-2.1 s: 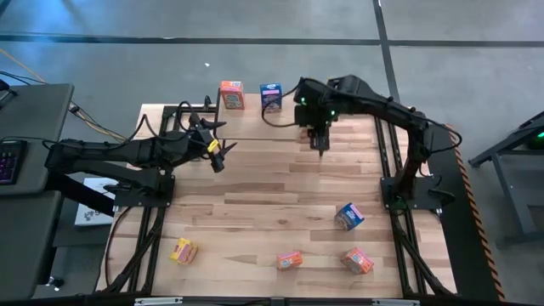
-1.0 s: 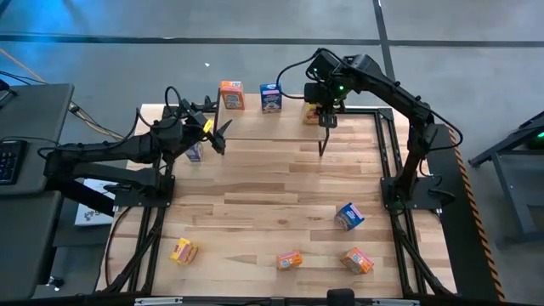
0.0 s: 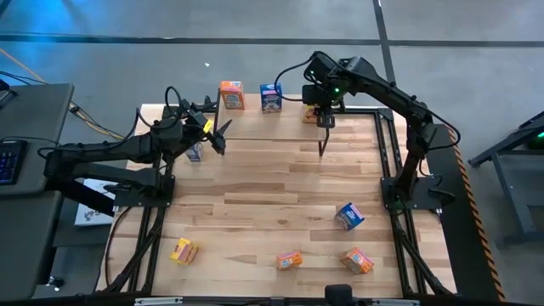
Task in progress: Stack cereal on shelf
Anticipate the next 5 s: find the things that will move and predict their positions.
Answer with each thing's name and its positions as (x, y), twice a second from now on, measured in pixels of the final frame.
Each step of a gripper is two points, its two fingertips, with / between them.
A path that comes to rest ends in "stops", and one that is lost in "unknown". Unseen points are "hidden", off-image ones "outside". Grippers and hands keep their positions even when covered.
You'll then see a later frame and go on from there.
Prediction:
robot's left gripper: (217, 103)/(231, 119) (217, 103)/(231, 119) (217, 103)/(231, 119) (217, 103)/(231, 119) (217, 103)/(232, 119) (217, 103)/(231, 119) (217, 102)/(232, 119) (215, 98)/(230, 115) (228, 114)/(238, 134) (218, 105)/(232, 120) (207, 99)/(223, 112)
robot's right gripper: (314, 114)/(314, 106) (314, 114)/(314, 106) (314, 114)/(314, 104) (314, 114)/(315, 100) (316, 108)/(317, 93) (323, 99)/(327, 84) (334, 110)/(338, 95) (341, 110)/(346, 94) (345, 113)/(351, 97) stops

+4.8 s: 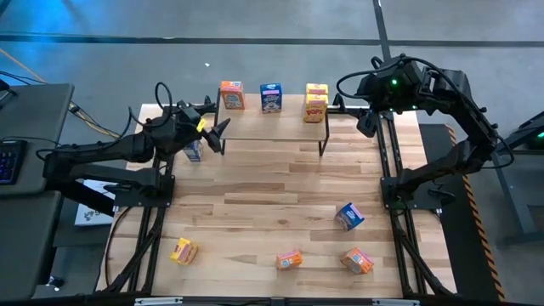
robot's left gripper: (216, 104)/(230, 118) (191, 99)/(209, 109) (175, 119)/(194, 123) (172, 136)/(190, 136) (175, 136)/(193, 136) (179, 139)/(197, 140) (180, 141)/(198, 143) (179, 142)/(196, 144) (183, 143)/(195, 146) (184, 144)/(194, 147) (187, 140)/(196, 143)

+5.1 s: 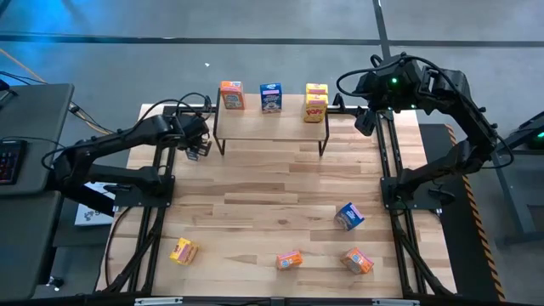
blue cereal box: (193, 147) (193, 144) (189, 127) (194, 110) (212, 105) (239, 107) (258, 108) (268, 107) stops
robot's left gripper: (187, 139)/(195, 143) (184, 137)/(192, 140) (178, 124)/(187, 127) (176, 105)/(185, 109) (200, 99)/(208, 104) (231, 102)/(237, 110) (250, 102)/(253, 112) (262, 101)/(265, 111) (266, 106)/(267, 115) stops

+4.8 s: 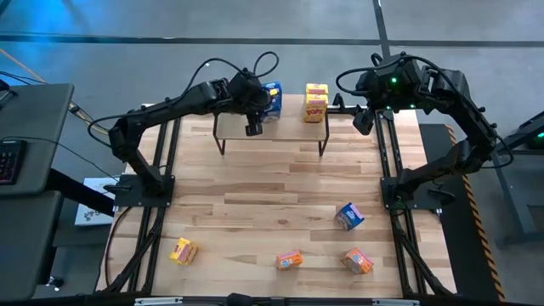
robot's left gripper: (264, 103)/(266, 114) (265, 101)/(267, 114) (265, 98)/(267, 112) (262, 88)/(267, 101) (243, 94)/(248, 106) (248, 92)/(254, 104) (253, 89)/(259, 101) (245, 86)/(251, 99) (240, 86)/(247, 99) stops

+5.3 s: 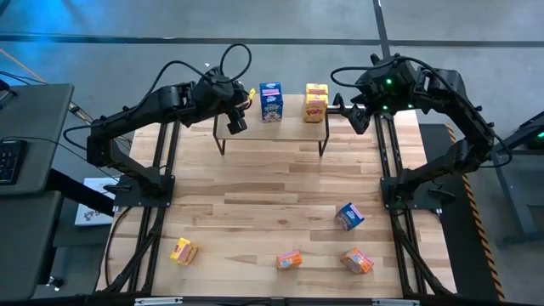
robot's left gripper: (241, 88)/(247, 102) (241, 87)/(247, 101) (241, 91)/(248, 105) (223, 105)/(230, 119) (217, 118)/(223, 132) (221, 117)/(226, 131) (222, 119)/(228, 133) (222, 119)/(228, 133) (224, 123)/(229, 136) stops
robot's right gripper: (341, 113)/(350, 102) (340, 120)/(347, 106) (335, 127)/(344, 111) (315, 159)/(317, 138) (301, 210)/(296, 186) (299, 246)/(292, 222) (296, 266)/(289, 241) (295, 273)/(288, 250) (294, 272)/(287, 249) (294, 265)/(289, 245) (293, 262)/(289, 248)

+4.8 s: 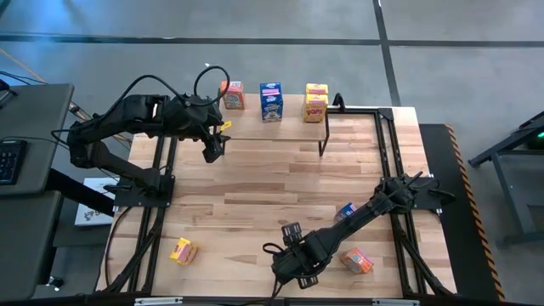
orange cereal box: hidden hidden hidden hidden (268, 180) (269, 173) (269, 173) (269, 173) (269, 173) (267, 171) (256, 157)
robot's left gripper: (223, 123)/(230, 137) (221, 120)/(228, 138) (225, 126)/(230, 146) (225, 126)/(230, 146) (238, 146)/(241, 166) (257, 165)/(260, 184) (265, 166)/(267, 185) (266, 172)/(267, 186) (266, 173)/(267, 185) (266, 172)/(266, 185) (250, 154)/(252, 166)
robot's right gripper: (294, 264)/(289, 247) (291, 257)/(288, 246) (286, 248)/(284, 237) (280, 214)/(278, 203) (276, 184)/(275, 173) (280, 175)/(280, 164) (278, 178)/(278, 166) (278, 178)/(278, 167) (278, 178)/(277, 166) (279, 182)/(278, 161) (288, 171)/(289, 149)

